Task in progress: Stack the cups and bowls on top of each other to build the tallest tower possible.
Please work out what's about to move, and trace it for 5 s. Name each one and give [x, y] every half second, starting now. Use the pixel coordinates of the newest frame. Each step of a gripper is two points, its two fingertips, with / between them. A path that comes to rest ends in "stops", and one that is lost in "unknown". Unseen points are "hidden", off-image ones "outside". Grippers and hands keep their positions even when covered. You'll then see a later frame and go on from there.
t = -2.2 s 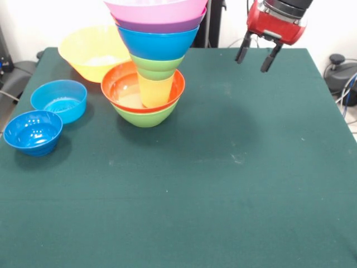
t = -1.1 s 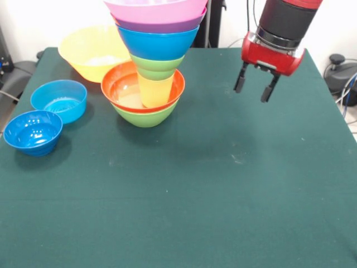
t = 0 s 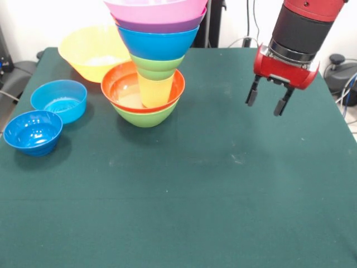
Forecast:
gripper: [276, 113]/[255, 106] [276, 126]/[255, 118] [268, 138]/[247, 129] [250, 151]/[229, 141] [234, 157]/[214, 147] [243, 159]/[222, 149] [249, 169]/[227, 160] [216, 178]/[195, 170] [199, 177]/[178, 170] [165, 178]/[144, 172] [110, 167]/[90, 162]

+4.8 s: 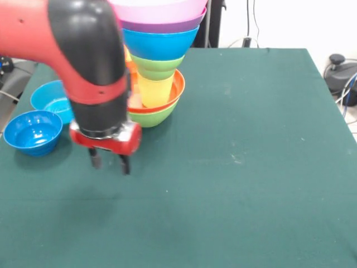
small glossy dark blue bowl: [33, 133] [33, 133] [33, 133] [33, 133] [33, 133] [34, 133] [35, 134] [34, 136] [33, 137] [41, 137] [54, 123]
gripper: [123, 173]/[102, 167] [90, 147]/[70, 141] [80, 128]/[60, 122] [72, 121]/[52, 115] [66, 127]/[47, 121] [65, 139]/[45, 134] [73, 146]/[54, 141] [61, 142]/[59, 142] [58, 142]/[58, 142] [66, 138]/[66, 138] [81, 126]/[81, 126]

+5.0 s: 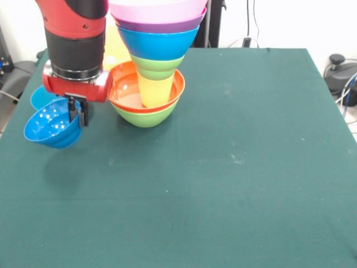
small glossy dark blue bowl: [54, 123] [38, 117] [39, 106] [45, 77] [44, 49] [48, 24] [39, 4] [36, 0] hidden hidden hidden
gripper: [81, 126]/[81, 126] [67, 119]/[67, 119] [66, 110]/[66, 110] [73, 80]/[73, 80] [70, 48]/[70, 48] [74, 21]/[74, 21] outside outside outside outside outside

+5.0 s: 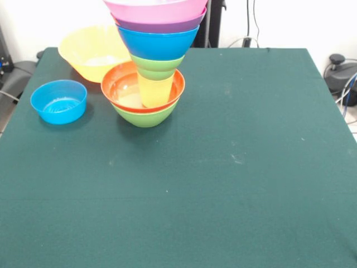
small glossy dark blue bowl: hidden hidden [116, 0] [119, 0] [122, 0] [126, 0] [135, 0] [139, 0] [141, 0] hidden [285, 43]
large pink bowl: [156, 7] [156, 7] [156, 7] [153, 9] [151, 10] [151, 9] [152, 8] [153, 7] [156, 3] [191, 13] [245, 41]
purple bowl: [158, 23] [158, 23] [158, 23] [157, 25] [156, 26] [156, 24] [157, 23] [157, 23] [159, 19] [187, 25] [223, 56]
large matte blue bowl: [158, 41] [158, 41] [158, 41] [157, 42] [156, 43] [157, 42] [157, 41] [157, 40] [158, 37] [180, 42] [209, 66]
small ridged green bowl: [157, 65] [157, 65] [157, 65] [157, 66] [156, 67] [156, 66] [157, 65] [157, 65] [158, 62] [170, 53] [177, 59]
yellow cup: [155, 89] [155, 89] [155, 89] [155, 90] [155, 90] [155, 89] [155, 89] [155, 89] [156, 88] [156, 80] [153, 76]

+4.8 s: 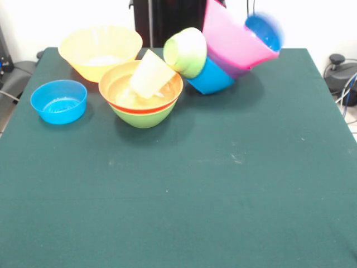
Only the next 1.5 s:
small glossy dark blue bowl: [263, 35] [317, 55] hidden hidden
large pink bowl: [235, 39] [260, 44] [237, 39] [237, 38]
purple bowl: [225, 58] [221, 54] [220, 49] [222, 45]
large matte blue bowl: [210, 71] [208, 58] [206, 51] [206, 49]
small ridged green bowl: [186, 52] [163, 69] [153, 71] [153, 68]
yellow cup: [151, 74] [156, 78] [160, 85] [158, 82]

